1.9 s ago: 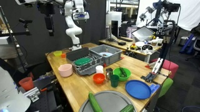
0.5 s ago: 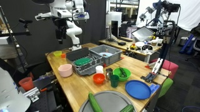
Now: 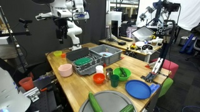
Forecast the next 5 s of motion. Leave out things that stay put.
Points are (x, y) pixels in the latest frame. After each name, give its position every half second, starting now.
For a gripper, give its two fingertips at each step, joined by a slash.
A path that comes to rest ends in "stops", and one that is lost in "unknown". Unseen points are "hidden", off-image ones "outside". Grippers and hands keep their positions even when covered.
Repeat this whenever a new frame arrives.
gripper: (63, 43)/(66, 39) (74, 50)/(80, 44) (80, 60)/(88, 55) (80, 60)/(88, 54) (80, 68)/(89, 63) (86, 76)/(94, 71) (88, 80)/(96, 75) (92, 84)/(99, 79) (95, 83)/(100, 79) (98, 81)/(98, 81) (97, 81)/(97, 80)

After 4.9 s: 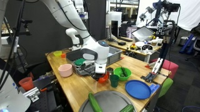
red bowl: (103, 77) (91, 79) (84, 79) (79, 78) (77, 79) (72, 80) (71, 78) (68, 77) (67, 79) (68, 80) (70, 80)
gripper: (97, 81)/(98, 80) (87, 82)/(88, 81) (80, 84)/(80, 83) (77, 82)/(77, 82) (77, 83)/(77, 82) (73, 84)/(73, 84) (75, 80)/(74, 80) (74, 79)/(74, 78) (73, 82)/(72, 82) (75, 81)/(74, 80) (75, 83)/(75, 82)

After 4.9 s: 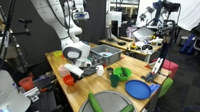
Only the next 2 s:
gripper: (75, 82)/(75, 82) (77, 83)/(75, 82) (79, 82)/(73, 78) (81, 79)/(75, 73) (81, 80)/(76, 73)

